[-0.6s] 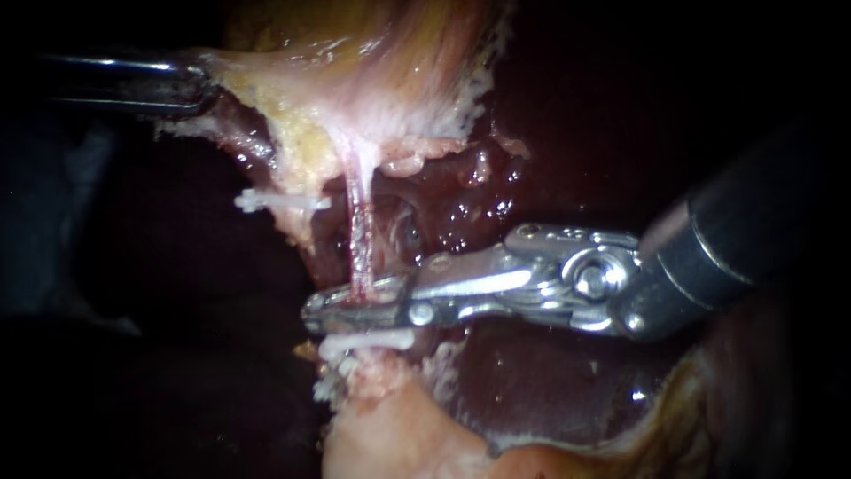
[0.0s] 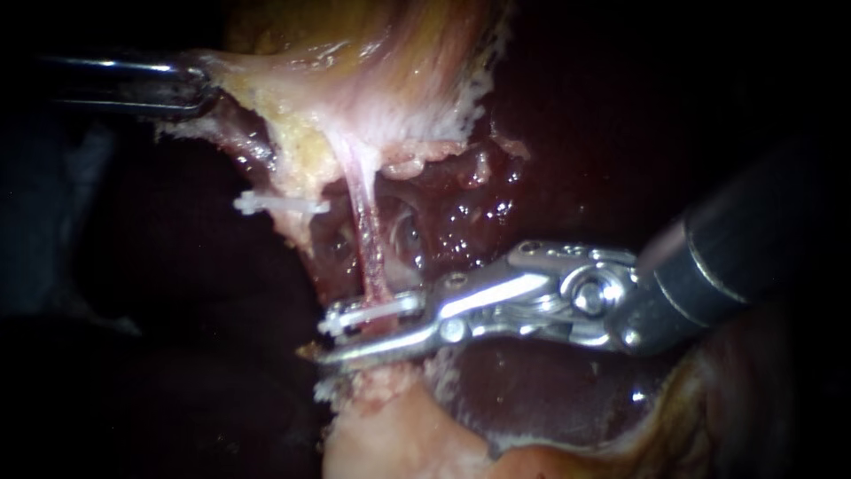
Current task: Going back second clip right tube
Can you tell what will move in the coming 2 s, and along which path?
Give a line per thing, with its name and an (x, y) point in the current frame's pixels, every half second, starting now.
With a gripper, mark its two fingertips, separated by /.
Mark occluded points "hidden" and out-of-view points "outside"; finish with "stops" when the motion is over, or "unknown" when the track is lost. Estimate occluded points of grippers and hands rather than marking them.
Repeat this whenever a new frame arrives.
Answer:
white surgical clip: (370, 314) (364, 296) (364, 291) (370, 291) (380, 291)
gallbladder with attached tubes: (343, 104) (343, 100) (343, 100) (354, 103) (371, 108)
left gripper: (221, 77)/(218, 104) (221, 75)/(218, 102) (221, 75)/(218, 101) (236, 84)/(232, 110) (258, 98)/(254, 124)
right gripper: (328, 306)/(315, 359) (354, 274)/(345, 343) (434, 254)/(428, 331) (493, 244)/(493, 327) (495, 245)/(495, 327)

